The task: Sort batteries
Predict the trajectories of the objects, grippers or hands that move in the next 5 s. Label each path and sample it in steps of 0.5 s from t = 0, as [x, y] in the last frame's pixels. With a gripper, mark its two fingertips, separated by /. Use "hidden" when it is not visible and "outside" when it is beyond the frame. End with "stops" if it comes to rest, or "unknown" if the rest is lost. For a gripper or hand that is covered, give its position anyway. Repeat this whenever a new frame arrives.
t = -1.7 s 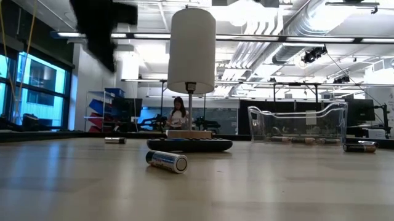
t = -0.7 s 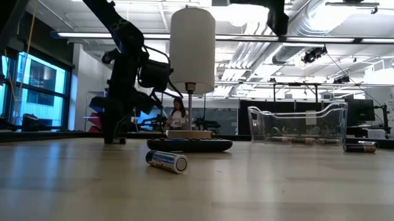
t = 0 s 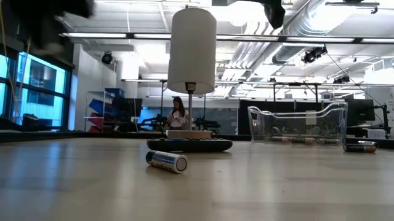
silver and blue battery: [166, 161] [166, 161] [166, 161] [166, 161] [159, 161] [139, 95] hidden hidden hidden hidden hidden
robot's left gripper: [46, 56]/[44, 54] outside outside [172, 89]/[140, 84] [191, 165]/[162, 173] [151, 43]/[148, 41] outside outside outside outside [168, 21]/[160, 10]
robot's right gripper: outside [232, 3]/[232, 3] outside outside outside outside outside outside outside outside outside

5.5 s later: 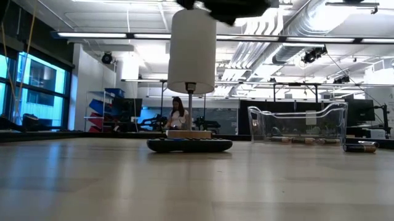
silver and black battery: hidden hidden hidden hidden [244, 158] [238, 151] [253, 148] [276, 148] [299, 149] [320, 149] [338, 150]
robot's left gripper: [262, 9]/outside [275, 54]/[261, 47] [262, 69]/[247, 63] [262, 76]/[248, 74] [225, 140]/[215, 142] [254, 134]/[253, 136] [241, 132]/[241, 133] [242, 101]/[244, 100] [211, 60]/[211, 56] [145, 48]/[146, 40] [144, 42]/[145, 34]
robot's right gripper: outside outside outside [324, 186]/[324, 186] [332, 66]/[332, 66] [330, 9]/[330, 9] [324, 4]/[324, 4] [315, 18]/[315, 18] [324, 137]/[324, 137] [333, 128]/[335, 128] [328, 141]/[349, 141]

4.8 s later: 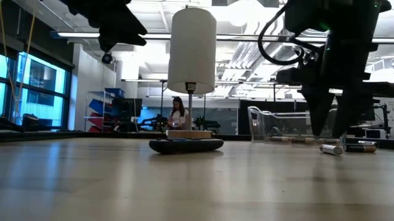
black and copper battery: [360, 148] [360, 148] [360, 148] [360, 148] [360, 148] [360, 148] [360, 148] [360, 148] [354, 148] [349, 148] [347, 148]
robot's left gripper: [145, 42]/[145, 33] [142, 32]/[141, 22] outside outside outside outside outside outside outside outside outside
robot's right gripper: [318, 136]/[336, 138] [337, 163]/[354, 162] [223, 78]/[225, 81] outside outside outside [237, 92]/[239, 95] [355, 122]/[354, 123] [373, 155]/[369, 152] [372, 157]/[369, 155] [364, 140]/[364, 140]

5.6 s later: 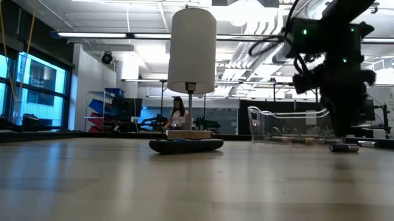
black and copper battery: [344, 148] [344, 146] [304, 99] [296, 129] [302, 140] stops
black and copper battery: hidden hidden hidden hidden hidden hidden hidden hidden [41, 139] [156, 76] [245, 51]
robot's left gripper: outside outside outside outside [107, 52]/[106, 43] [24, 106]/outside [2, 141]/outside [5, 162]/outside [32, 156]/[27, 156] [149, 58]/[148, 57] [258, 32]/[259, 31]
robot's right gripper: [342, 136]/[340, 137] [354, 163]/[346, 160] [282, 89]/[283, 89] [289, 99]/[296, 98] [275, 89]/[288, 91] [272, 85]/[285, 88] [272, 85]/[284, 88] [272, 84]/[284, 88] [272, 84]/[284, 88] [246, 48]/[255, 61] outside/[253, 17]

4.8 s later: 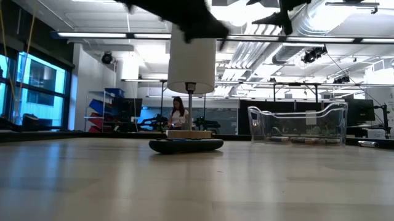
black and copper battery: [224, 39] [271, 71] [262, 139] stops
silver and black battery: hidden hidden hidden hidden hidden hidden [28, 149] [46, 129] hidden hidden hidden
silver and blue battery: hidden hidden hidden hidden hidden hidden hidden [32, 154] [160, 152] [260, 150] [323, 149]
robot's left gripper: [226, 33]/[226, 32] [272, 60]/[274, 59] [261, 50]/[270, 45] [182, 42]/[179, 30] [36, 100]/outside outside [37, 160]/[33, 161] [59, 129]/[57, 129] [59, 2]/outside outside outside
robot's right gripper: [246, 7]/[251, 24] outside/[252, 12] outside/[251, 11] outside/[252, 12] [244, 1]/[248, 18] [240, 8]/[245, 25] [241, 11]/[246, 28] [241, 11]/[246, 28] [241, 11]/[246, 27] [263, 41]/[272, 60] [330, 137]/[338, 138]

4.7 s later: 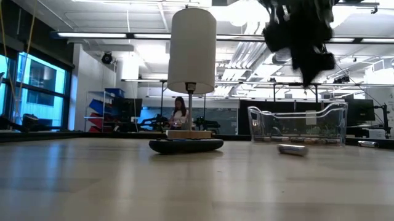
silver and blue battery: [292, 150] [343, 149] [344, 149] [245, 67] hidden hidden hidden hidden hidden hidden [54, 154]
robot's left gripper: outside outside outside [62, 1]/outside outside outside outside outside outside [99, 83]/[99, 83] [116, 50]/[116, 50]
robot's right gripper: [293, 69]/[303, 86] [343, 164]/[356, 162] [353, 164]/[354, 163] [244, 78]/[244, 80] outside outside outside outside outside outside outside

